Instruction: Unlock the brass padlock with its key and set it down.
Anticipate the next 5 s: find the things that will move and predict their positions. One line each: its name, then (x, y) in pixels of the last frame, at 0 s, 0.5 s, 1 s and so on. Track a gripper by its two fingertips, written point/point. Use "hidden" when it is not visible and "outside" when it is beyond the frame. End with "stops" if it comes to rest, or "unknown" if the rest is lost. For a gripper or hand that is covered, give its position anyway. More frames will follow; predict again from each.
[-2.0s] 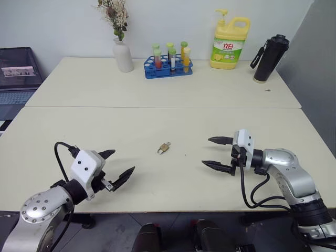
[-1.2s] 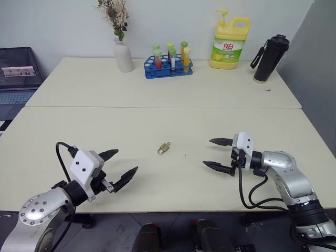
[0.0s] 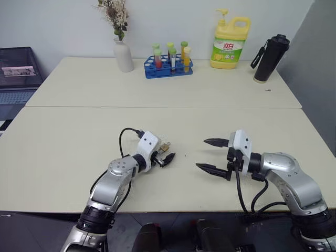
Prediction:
brass padlock: (163, 149) (162, 146) (170, 155) (180, 153) (185, 152) (186, 152) (187, 153) (187, 154) (185, 155) stops
small metal key: (168, 144) (166, 143) (178, 153) (190, 152) (195, 152) (196, 151) (196, 152) hidden hidden (192, 156) (193, 155)
left gripper: (160, 141)/(175, 153) (161, 143)/(167, 148) (173, 152)/(177, 157) (186, 148)/(186, 155) (192, 147)/(190, 154) (192, 147)/(191, 154) (192, 147)/(191, 155) (192, 149)/(190, 156) (190, 151)/(188, 158) stops
right gripper: (203, 141)/(195, 164) (203, 141)/(195, 164) (206, 139)/(197, 161) (206, 141)/(198, 162) (203, 141)/(195, 158) (197, 145)/(192, 156) (194, 150)/(193, 152) (195, 150)/(194, 154) (198, 149)/(195, 157) (198, 151)/(196, 165) (185, 149)/(181, 163)

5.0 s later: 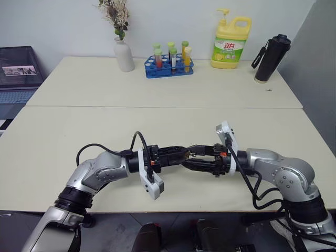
brass padlock: (184, 154) (184, 154) (183, 154) (186, 148) (184, 146) (185, 147) (187, 148) (188, 149) (188, 149) (190, 154) (182, 164)
left gripper: (189, 150)/(187, 157) (189, 150)/(187, 157) (185, 150)/(182, 174) (168, 114)/(171, 121) (176, 141)/(176, 143) (181, 142)/(181, 144) (184, 144)/(184, 146) (187, 145)/(187, 148) (190, 142)/(190, 144) (167, 148)/(167, 157) (162, 160)/(160, 187)
right gripper: (185, 149)/(181, 163) (185, 152)/(184, 156) (185, 152)/(184, 156) (191, 147)/(188, 152) (188, 145)/(186, 150) (189, 146)/(187, 151) (190, 147)/(187, 152) (190, 149)/(187, 154) (190, 149)/(187, 154) (192, 155)/(190, 160) (185, 165)/(183, 170)

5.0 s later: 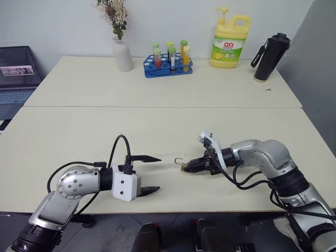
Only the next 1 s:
left gripper: (162, 160)/(160, 187) (164, 160)/(165, 187) (146, 151)/(154, 174)
right gripper: (185, 165)/(183, 170) (190, 160)/(185, 171) (209, 140)/(205, 164)

